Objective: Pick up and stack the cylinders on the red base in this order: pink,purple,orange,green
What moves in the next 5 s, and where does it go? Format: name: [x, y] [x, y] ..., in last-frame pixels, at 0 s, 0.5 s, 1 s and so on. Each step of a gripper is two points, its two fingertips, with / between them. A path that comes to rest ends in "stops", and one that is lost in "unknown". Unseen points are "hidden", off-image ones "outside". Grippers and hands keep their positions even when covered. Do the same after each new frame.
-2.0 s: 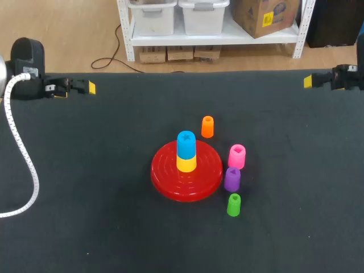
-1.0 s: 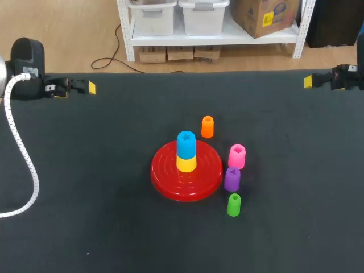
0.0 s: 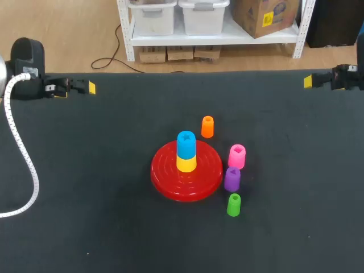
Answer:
robot's left gripper: [67, 94]/[93, 91] [70, 90]/[96, 91] [93, 89]/[111, 105] [104, 97]/[106, 124] [107, 103]/[98, 134] stops
robot's right gripper: [306, 84]/[331, 86] [306, 84]/[331, 86] [306, 84]/[331, 86] [306, 84]/[331, 86] [306, 84]/[331, 86] [306, 84]/[331, 86] [306, 84]/[331, 86] [306, 84]/[331, 86] [274, 96]/[299, 89] [248, 130]/[273, 114] [245, 145]/[271, 128]

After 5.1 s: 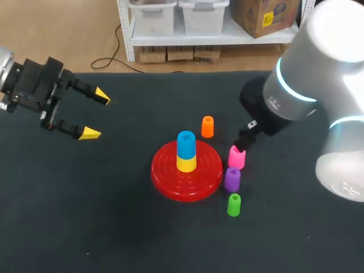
robot's right gripper: [242, 148]/[269, 130] [231, 151]/[259, 132] [232, 150]/[260, 133] [228, 153]/[256, 136] [225, 154]/[253, 138] [228, 160]/[256, 145] [231, 155]/[247, 146] [233, 153]/[245, 146] [235, 153]/[246, 147] [238, 142]/[238, 142] [237, 146]/[246, 141]

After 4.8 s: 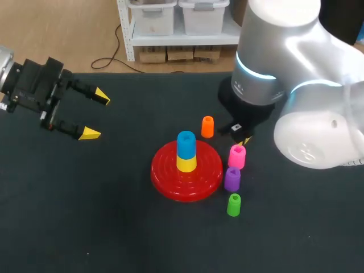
pink cylinder: [237, 156] [237, 156] [237, 156] [237, 156] [236, 150] [234, 138] [224, 130] [203, 128] [193, 128] [189, 130] [187, 131]
robot's right gripper: [241, 143]/[242, 142] [231, 150]/[251, 140] [227, 155]/[253, 142] [233, 154]/[247, 147] [235, 154]/[246, 149] [232, 142]/[243, 136] [220, 121]/[231, 113] [195, 123]/[206, 114] [185, 127]/[196, 118] [181, 127]/[192, 117] [184, 130]/[195, 121]

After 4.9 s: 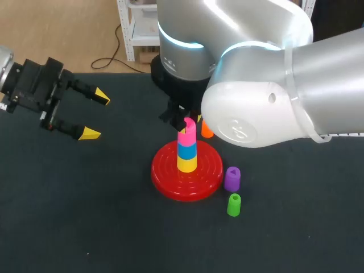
robot's right gripper: [184, 130]/[194, 121] [184, 130]/[196, 121] [182, 128]/[202, 113] [210, 136]/[238, 115] [218, 154]/[245, 135] [219, 155]/[246, 135] [221, 165]/[248, 144] [220, 172]/[248, 153] [223, 178]/[248, 161] [230, 175]/[244, 165] [230, 177]/[242, 168]

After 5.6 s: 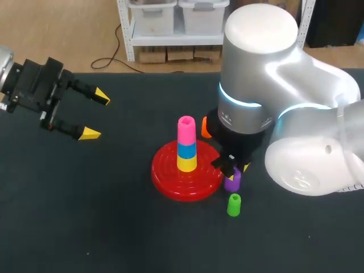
purple cylinder: [233, 179] [223, 150] [213, 121] [203, 109] [189, 111] [189, 113] stops
robot's right gripper: [231, 176]/[240, 170] [229, 161]/[238, 154] [211, 116]/[222, 110] [202, 102]/[212, 94] [187, 107]/[197, 99] [184, 108]/[194, 100] [188, 108]/[193, 104] [188, 107]/[189, 106] [183, 111]/[191, 104] [179, 114]/[191, 103] [170, 126]/[196, 103]

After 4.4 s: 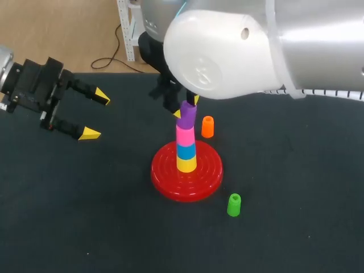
robot's right gripper: [179, 114]/[192, 104] [171, 126]/[195, 103] [168, 132]/[193, 107] [164, 135]/[191, 107] [160, 135]/[188, 105] [161, 138]/[189, 109] [160, 132]/[188, 104] [172, 121]/[202, 94] [203, 121]/[236, 101] [211, 99]/[246, 85] [199, 106]/[232, 95]

